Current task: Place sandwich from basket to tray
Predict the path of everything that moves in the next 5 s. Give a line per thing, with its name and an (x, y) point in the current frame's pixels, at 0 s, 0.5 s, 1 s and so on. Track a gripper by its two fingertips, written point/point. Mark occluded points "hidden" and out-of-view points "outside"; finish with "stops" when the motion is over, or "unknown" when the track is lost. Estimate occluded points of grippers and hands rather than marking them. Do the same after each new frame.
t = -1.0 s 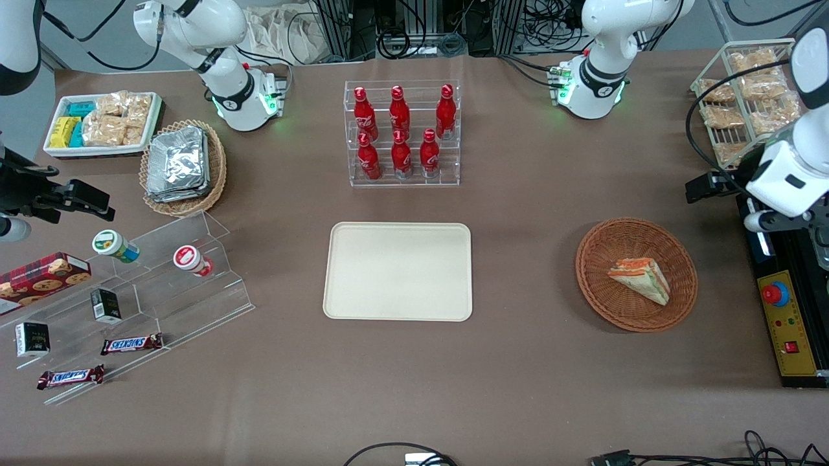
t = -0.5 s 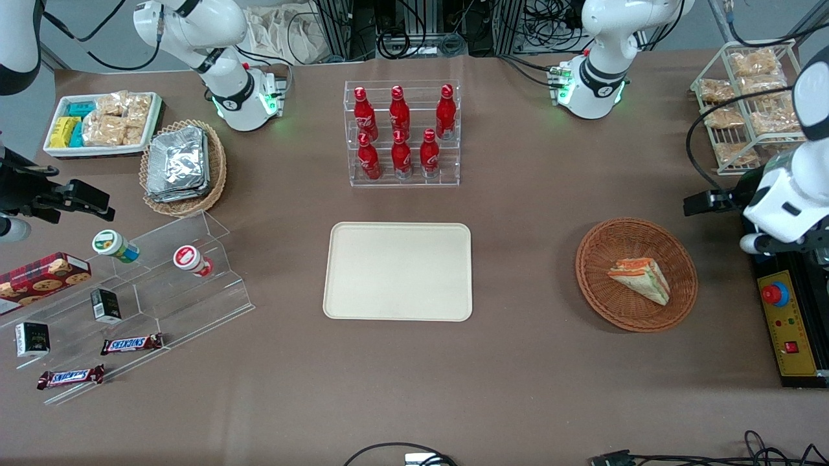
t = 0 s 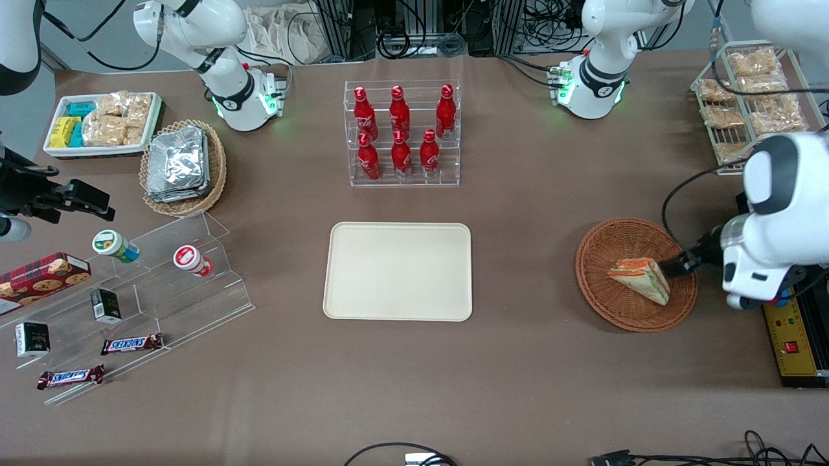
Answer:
wrapped triangular sandwich: (642, 278) (642, 278) (642, 278) (642, 278) (642, 277) (640, 272) (646, 282) (576, 280) hidden hidden hidden
gripper: (666, 262)/(702, 241) (643, 283)/(664, 254) (640, 282)/(659, 253) (637, 282)/(655, 254) (635, 277)/(643, 264) (636, 269)/(641, 263) (641, 272)/(649, 268) (578, 266)/(587, 266) (487, 270)/(495, 271) (454, 270)/(461, 271) (448, 265)/(455, 265)

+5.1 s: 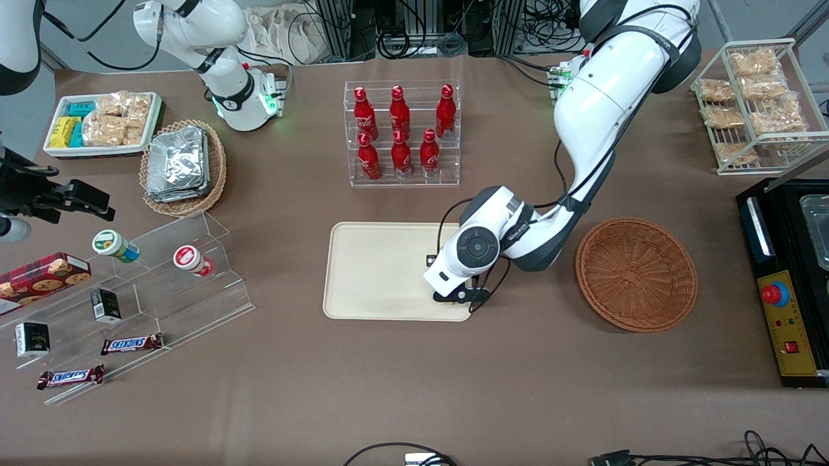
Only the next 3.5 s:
gripper: (446, 265)/(455, 265) (439, 267)/(472, 267) (460, 265)/(496, 264) (482, 259)/(520, 256) (547, 256)/(589, 252) (638, 249)/(685, 244) (667, 226)/(717, 218) (683, 225)/(731, 219)

